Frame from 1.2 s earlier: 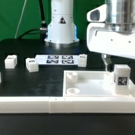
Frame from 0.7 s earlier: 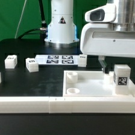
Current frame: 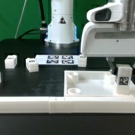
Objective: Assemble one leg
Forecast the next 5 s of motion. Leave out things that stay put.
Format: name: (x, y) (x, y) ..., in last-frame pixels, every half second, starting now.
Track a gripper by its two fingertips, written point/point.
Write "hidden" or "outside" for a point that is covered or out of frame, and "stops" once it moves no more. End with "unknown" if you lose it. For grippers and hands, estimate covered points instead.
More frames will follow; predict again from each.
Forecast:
robot gripper: (115, 75)/(132, 76) (113, 74)/(134, 77) (116, 72)/(130, 79) (117, 71)/(129, 81) (113, 72)/(134, 80) (109, 74)/(134, 77) (111, 75)/(134, 76) (115, 76)/(132, 77) (112, 75)/(132, 79) (114, 73)/(129, 80) (112, 72)/(133, 81)

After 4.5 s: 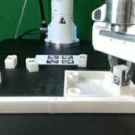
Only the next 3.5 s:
white table leg with tags: (122, 80) (122, 80) (123, 80) (123, 80) (123, 80) (120, 80) (117, 80) (114, 79)
white square tabletop: (99, 85) (99, 85) (99, 85) (99, 85) (99, 85) (96, 85) (93, 85) (90, 84)
robot gripper: (114, 73)/(129, 80) (112, 72)/(133, 81) (109, 73)/(134, 80) (108, 76)/(134, 77) (113, 77)/(134, 75) (110, 76)/(132, 77) (106, 74)/(129, 79) (101, 73)/(126, 81)

